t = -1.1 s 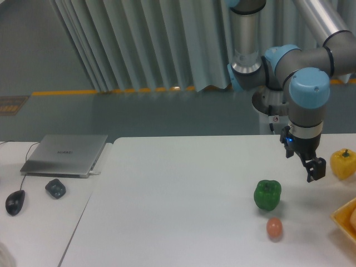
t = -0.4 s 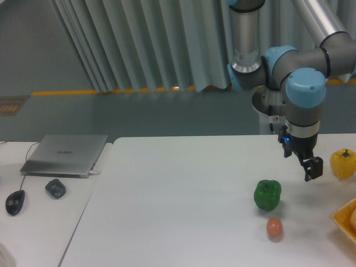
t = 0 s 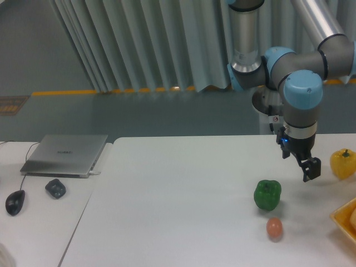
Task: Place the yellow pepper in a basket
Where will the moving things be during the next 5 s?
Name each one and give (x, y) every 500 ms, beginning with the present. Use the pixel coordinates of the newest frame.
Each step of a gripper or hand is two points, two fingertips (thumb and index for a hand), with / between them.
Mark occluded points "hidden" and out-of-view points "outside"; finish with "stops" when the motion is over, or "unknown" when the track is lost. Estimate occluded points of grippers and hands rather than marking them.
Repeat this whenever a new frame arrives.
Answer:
human hand: outside outside outside outside (0, 210)/(3, 201) (2, 200)/(8, 191) stops
gripper: (307, 178)/(288, 157) (319, 176)/(300, 156) (331, 173)/(315, 151) (339, 162)/(322, 140) (353, 159)/(332, 138) outside/(340, 140) outside/(342, 143) outside/(340, 144) outside/(338, 146) outside/(337, 147) (354, 170)/(335, 149)

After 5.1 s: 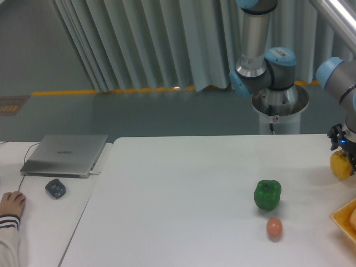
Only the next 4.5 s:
yellow bell pepper: (343, 164) (343, 164) (344, 164) (350, 161) (355, 159) hidden hidden hidden hidden hidden
gripper: (355, 170)/(335, 148) (355, 170)/(336, 149) outside/(337, 150) (354, 168)/(343, 156) outside outside outside outside outside outside

